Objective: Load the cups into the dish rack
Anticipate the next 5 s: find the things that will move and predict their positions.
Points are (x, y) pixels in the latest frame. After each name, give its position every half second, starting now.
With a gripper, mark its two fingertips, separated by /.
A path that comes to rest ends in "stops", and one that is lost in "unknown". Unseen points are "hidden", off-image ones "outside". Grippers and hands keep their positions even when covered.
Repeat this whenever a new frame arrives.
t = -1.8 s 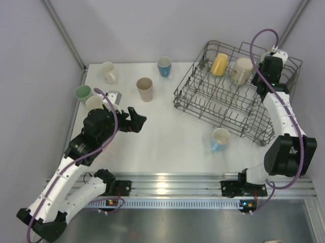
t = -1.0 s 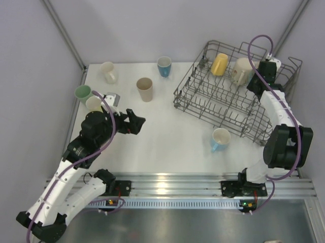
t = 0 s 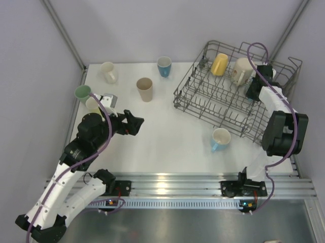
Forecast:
robot's left gripper: (126, 115)/(143, 119) (126, 115)/(143, 119) (126, 115)/(143, 118) (126, 115)/(142, 117) (131, 104)/(148, 103) (122, 94)/(141, 92) (89, 107)/(103, 97) (87, 118)/(101, 108) (87, 115)/(96, 103) (87, 116)/(94, 105) (95, 115)/(96, 114)
robot's right gripper: (250, 97)/(252, 98) (249, 95)/(253, 97) (250, 93)/(255, 95) (251, 84)/(265, 91) (218, 88)/(237, 90) (213, 116)/(229, 115) (208, 120)/(220, 116) (200, 119)/(211, 115) (201, 115)/(212, 111) (200, 111)/(212, 108) (200, 112)/(212, 109)

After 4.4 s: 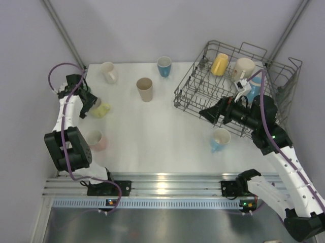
yellow-green mug: (99, 107) (101, 106) (113, 97) (141, 79) (162, 72) (167, 72) (168, 73) (172, 73) (189, 69) (205, 60) hidden
robot's left gripper: (86, 116)/(93, 105) (94, 115)/(95, 113) (98, 106)/(99, 105) (144, 82)/(145, 81) (158, 73)/(158, 72) (168, 76)/(168, 76) (167, 71)/(167, 71) (170, 78)/(171, 77) (155, 79)/(165, 76) (142, 83)/(155, 81) (139, 86)/(153, 84)
robot's right gripper: (200, 111)/(212, 108) (200, 112)/(212, 108) (200, 110)/(211, 107) (183, 105)/(191, 101) (160, 99)/(167, 95) (157, 90)/(164, 87) (158, 89)/(159, 89) (161, 92)/(162, 92) (176, 85)/(177, 85) (204, 68)/(206, 69) (217, 72)/(219, 73)

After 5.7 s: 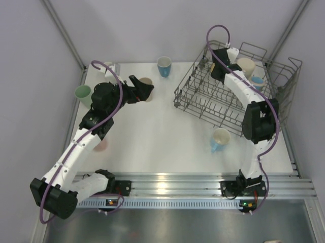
robot's left gripper: (138, 88)/(153, 86) (139, 89)/(153, 86) (139, 90)/(153, 87) (139, 90)/(153, 87) (138, 90)/(153, 87) (133, 89)/(149, 87) (132, 85)/(148, 83) (109, 86)/(124, 81) (84, 97)/(96, 87) (94, 121)/(104, 111) (94, 127)/(104, 118)
robot's right gripper: (218, 76)/(220, 76) (217, 81)/(219, 82) (217, 83)/(218, 83) (216, 81)/(219, 82) (216, 80)/(220, 82) (218, 66)/(235, 73) (210, 81)/(227, 84) (207, 82)/(223, 84) (205, 84)/(220, 86) (203, 88)/(218, 89) (203, 90)/(217, 91)

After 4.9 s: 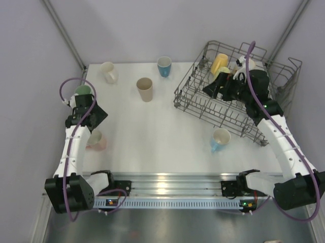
pink mug: (95, 140) (95, 140) (95, 140) (102, 134) (123, 109) (142, 82) (156, 67) (161, 70) (169, 75) (186, 75) (202, 69)
robot's left gripper: (94, 126)/(103, 116) (93, 128)/(103, 119) (96, 132)/(106, 124) (107, 133)/(108, 132) (127, 93)/(127, 92) (139, 58)/(138, 56) (148, 57)/(147, 55) (155, 60)/(154, 58) (159, 72)/(155, 63) (161, 74)/(154, 56) (147, 84)/(153, 71)
robot's right gripper: (203, 89)/(218, 90) (202, 92)/(217, 93) (202, 92)/(217, 93) (202, 92)/(217, 93) (195, 92)/(205, 87) (177, 78)/(176, 70) (160, 86)/(157, 70) (152, 87)/(151, 78) (159, 93)/(159, 91) (181, 85)/(181, 83) (197, 81)/(199, 81)

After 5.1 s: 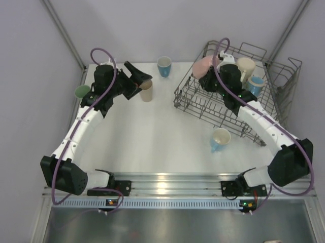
pink mug: (206, 67) hidden hidden hidden hidden hidden hidden hidden hidden (204, 85) (204, 86)
robot's left gripper: (141, 89)/(150, 77) (126, 92)/(141, 84) (124, 96)/(138, 87) stops
robot's right gripper: (201, 80)/(202, 80) (202, 83)/(204, 84) (199, 88)/(201, 89) (199, 89)/(201, 90) (198, 89)/(201, 90) (199, 89)/(201, 89) (197, 91)/(201, 92) (195, 93)/(201, 94) (197, 90)/(201, 91) (208, 66)/(209, 67) (208, 76)/(208, 76)

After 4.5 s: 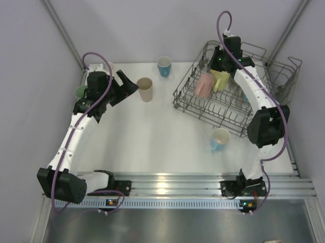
small cream mug: (109, 72) (109, 72) (109, 72) (109, 72) (109, 72) hidden (109, 72) (109, 72) (110, 73) (114, 72) (116, 71)
robot's left gripper: (124, 96)/(138, 87) (124, 96)/(137, 87) (124, 96)/(137, 87) (124, 96)/(137, 87) (121, 90)/(136, 83) (113, 79)/(129, 74) (98, 74)/(111, 68) (96, 77)/(108, 70) (100, 79)/(108, 73) (107, 77)/(108, 77) (109, 67)/(110, 67)
robot's right gripper: (208, 66)/(209, 67) (208, 77)/(208, 77) (207, 79)/(207, 79) (208, 69)/(210, 69) (206, 74)/(222, 76) (203, 85)/(219, 86) (203, 86)/(218, 87) (202, 88)/(218, 88) (201, 88)/(216, 88) (200, 88)/(215, 88) (198, 88)/(212, 88)

